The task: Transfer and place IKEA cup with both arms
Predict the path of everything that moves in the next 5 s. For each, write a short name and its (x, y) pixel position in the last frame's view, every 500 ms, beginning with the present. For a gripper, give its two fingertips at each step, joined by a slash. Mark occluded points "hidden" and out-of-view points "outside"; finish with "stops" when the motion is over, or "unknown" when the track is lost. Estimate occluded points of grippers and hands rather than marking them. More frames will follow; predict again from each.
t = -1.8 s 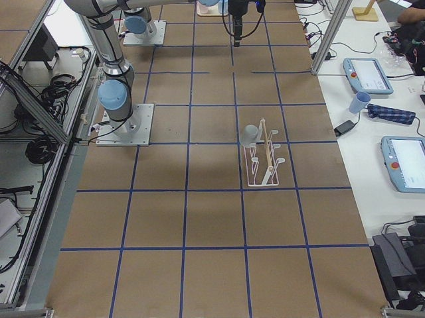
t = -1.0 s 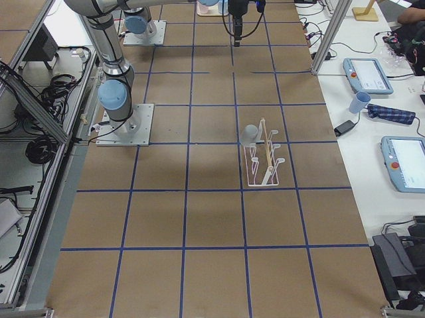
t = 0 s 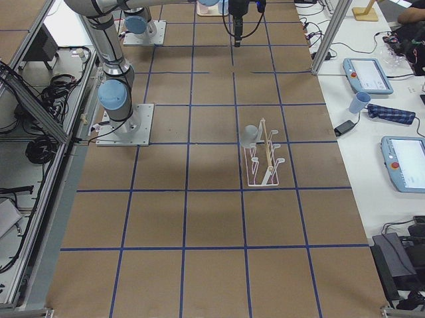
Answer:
pale grey cup: (248, 136) (248, 136) (248, 136) (248, 136) (248, 136) (248, 136) (248, 136) (248, 134) (248, 132) (246, 124) (240, 104)
robot's right gripper: (237, 35)/(238, 48) (242, 52)/(244, 66) (248, 80)/(250, 96) (251, 103)/(253, 119) (249, 119)/(251, 135) (249, 122)/(251, 139) (248, 124)/(250, 140) (249, 126)/(250, 141) (249, 127)/(251, 139) (247, 116)/(248, 129) (239, 95)/(240, 106)

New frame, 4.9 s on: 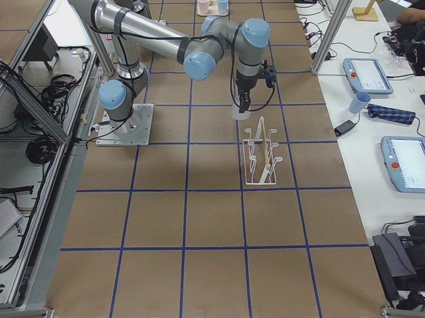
pale grey cup: (241, 109) (236, 87) (231, 64) (226, 46) (222, 37) hidden hidden hidden hidden hidden hidden
robot's left gripper: outside outside outside outside (229, 4)/outside (227, 8)/outside (226, 10)/outside (222, 14)/outside (220, 12)/outside (219, 9)/outside (219, 5)/outside
robot's right gripper: (241, 101)/(242, 113) (233, 75)/(235, 86) (229, 52)/(231, 62) (225, 37)/(226, 49) (223, 16)/(221, 31) outside/(223, 10) outside/(221, 2) outside outside/(216, 1) stops

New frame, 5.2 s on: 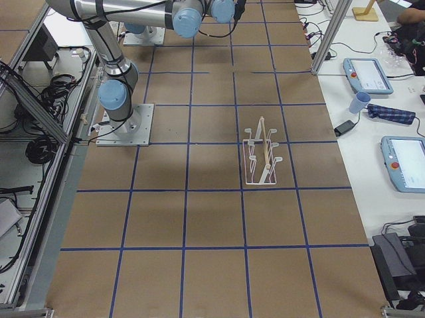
robot's left gripper: (220, 4)/outside outside outside (223, 5)/(223, 4) (226, 16)/(226, 15) (220, 14)/(220, 14) outside outside outside outside outside
robot's right gripper: outside/(215, 2) outside/(216, 4) outside/(220, 5) outside/(230, 21) (235, 28)/(230, 46) (231, 40)/(229, 53) (236, 39)/(235, 51) (239, 36)/(239, 49) stops

